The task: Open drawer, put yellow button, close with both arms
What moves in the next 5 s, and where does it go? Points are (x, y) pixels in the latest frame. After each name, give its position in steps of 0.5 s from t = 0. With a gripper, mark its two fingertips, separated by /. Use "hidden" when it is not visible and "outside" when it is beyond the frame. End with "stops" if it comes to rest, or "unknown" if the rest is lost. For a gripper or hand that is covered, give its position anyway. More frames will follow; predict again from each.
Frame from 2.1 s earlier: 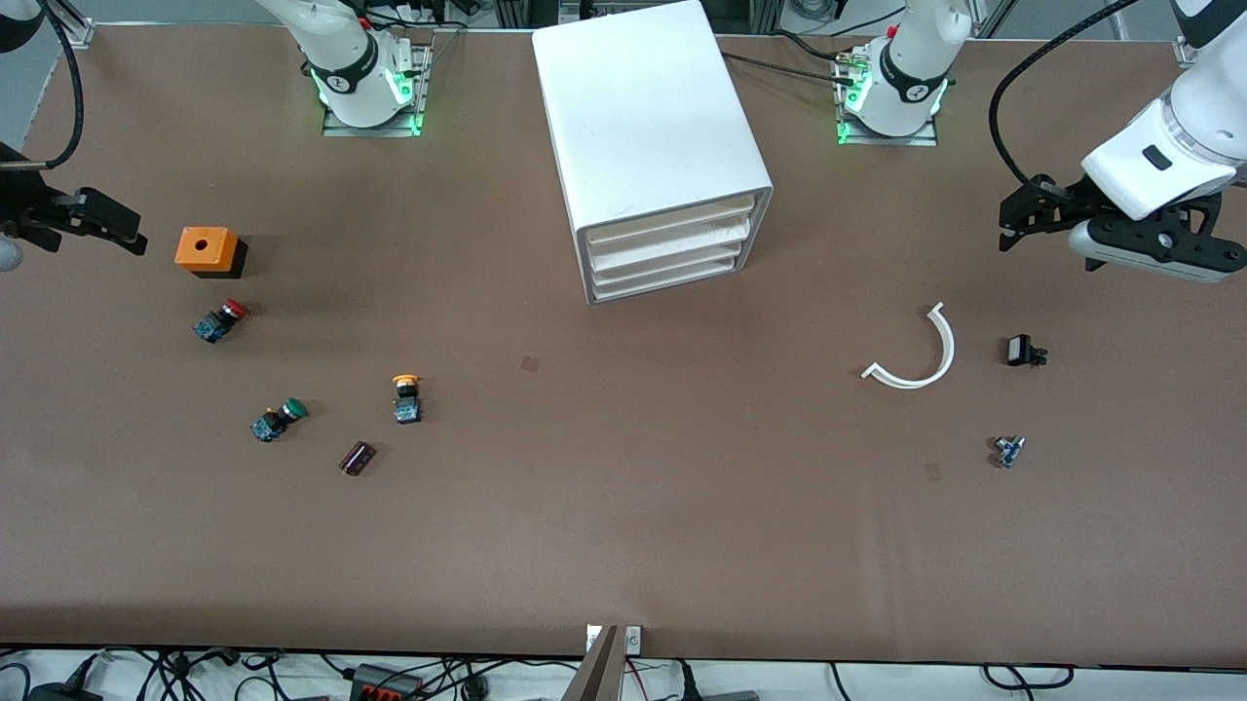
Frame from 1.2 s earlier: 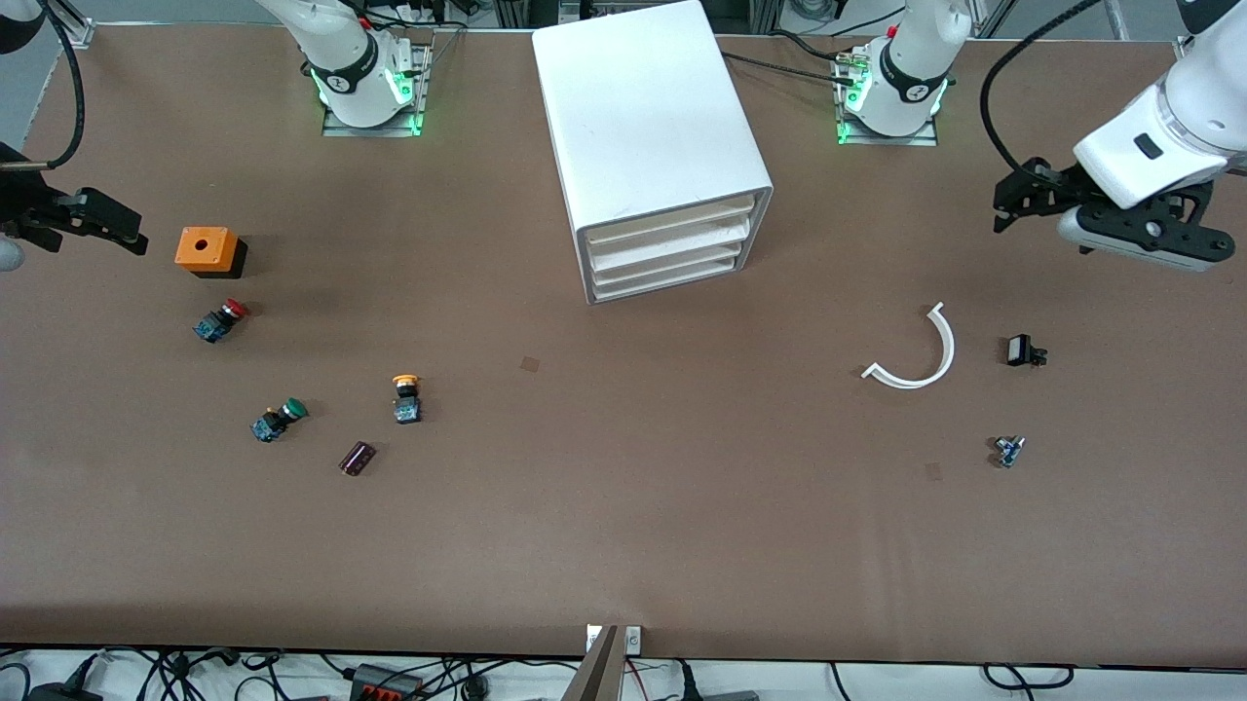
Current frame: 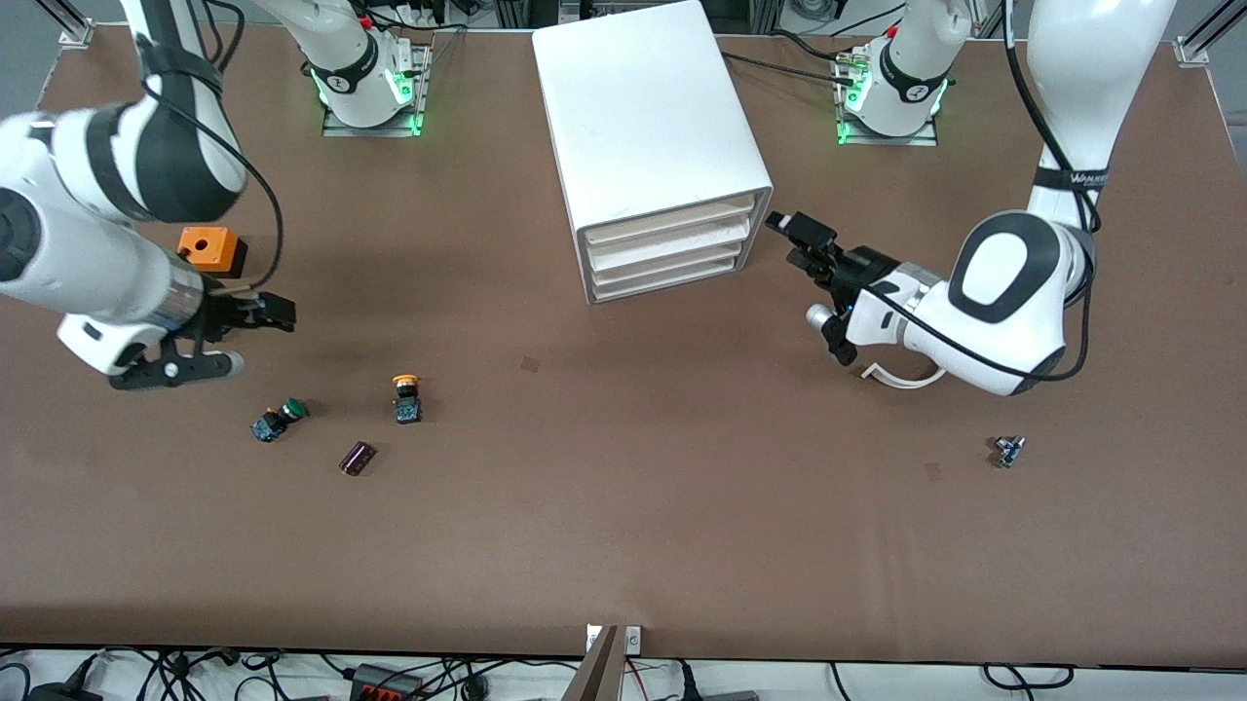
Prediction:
yellow push button: (407, 397) (407, 397) (407, 397) (407, 397) (407, 397) (407, 398) (405, 403) (400, 409) (380, 415) (404, 405) (455, 387)
white drawer: (651, 136) (651, 136) (651, 136) (651, 136) (651, 136) (651, 139) (661, 159) (677, 190) (689, 215) (695, 229) (697, 238)
robot's left gripper: (769, 220)/(787, 254) (754, 232)/(759, 261) (722, 212)/(728, 236) (713, 206)/(718, 225) (707, 210)/(709, 217) (707, 211)/(708, 217) (712, 233)/(713, 239) (739, 251)/(740, 258) (747, 275)/(749, 281) (758, 299)/(759, 305) (771, 317)/(776, 333)
robot's right gripper: (221, 335)/(287, 326) (307, 378)/(366, 365) (343, 399)/(396, 383) (362, 409)/(414, 392) (372, 406)/(421, 390) (380, 404)/(427, 389) (392, 403)/(418, 395) (389, 420)/(410, 412) (368, 426)/(392, 419) (356, 421)/(380, 413) (349, 442)/(375, 433)

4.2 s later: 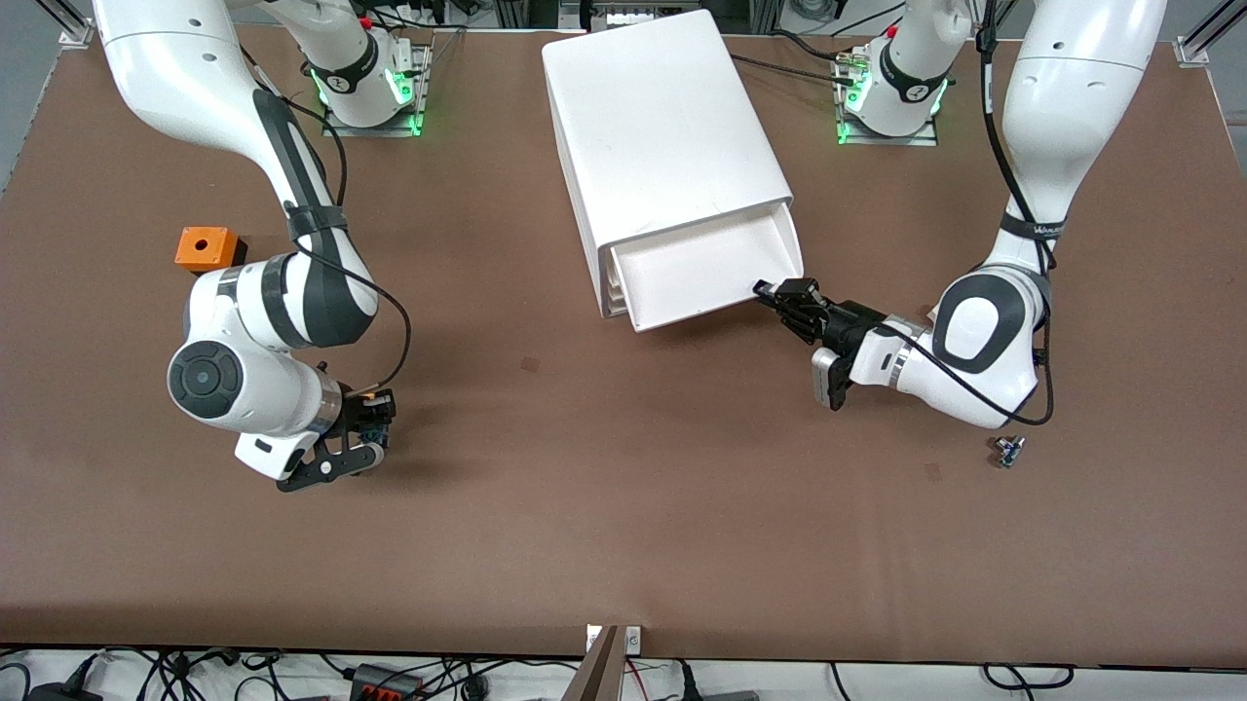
yellow push button: (372, 417) (423, 398) (473, 380) (524, 361) (608, 321) (670, 295) (694, 288) (702, 287) (703, 294) stops
white drawer: (694, 224) (696, 232) (698, 241) stops
robot's left gripper: (754, 286)/(756, 292) (761, 307)/(762, 313) (789, 321)/(797, 348) (852, 317)/(891, 350) (932, 353)/(996, 376) (942, 368)/(1012, 379) (928, 370)/(996, 376) (927, 369)/(994, 375) (926, 369)/(994, 375) (925, 369)/(993, 375) (851, 381)/(916, 378)
robot's right gripper: (360, 426)/(384, 419) (353, 425)/(377, 417) (373, 433)/(400, 421) (515, 370)/(542, 359) (613, 311)/(641, 302) (652, 306)/(679, 298) (680, 293)/(704, 284) (682, 294)/(706, 285) (679, 307)/(712, 294) (658, 317)/(719, 296) (518, 368)/(588, 360)

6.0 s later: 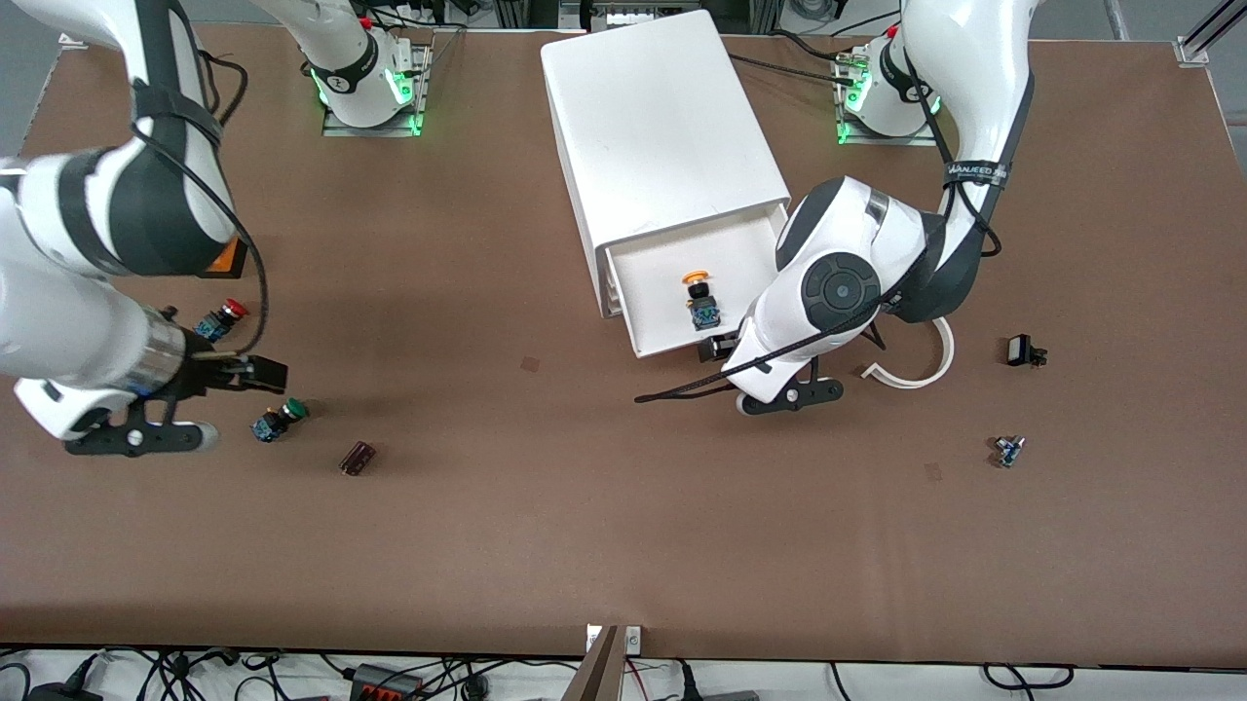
yellow push button: (701, 300) (692, 270) (682, 241) (676, 214) stops
white drawer: (699, 249) (690, 219) (680, 188) (672, 159) (668, 148) stops
robot's left gripper: (714, 353)/(771, 343) (702, 317)/(759, 308) (696, 277)/(751, 272) (692, 246)/(746, 240) (693, 238)/(748, 234) (737, 284)/(795, 281) (839, 322)/(904, 327) (967, 306)/(1041, 324) (1025, 290)/(1104, 305) (1035, 273)/(1114, 287) (1034, 265)/(1113, 279)
robot's right gripper: (208, 389)/(279, 387) (84, 362)/(163, 367) (24, 315)/(105, 323) (49, 290)/(127, 295) (66, 267)/(142, 270) (71, 263)/(147, 266) stops

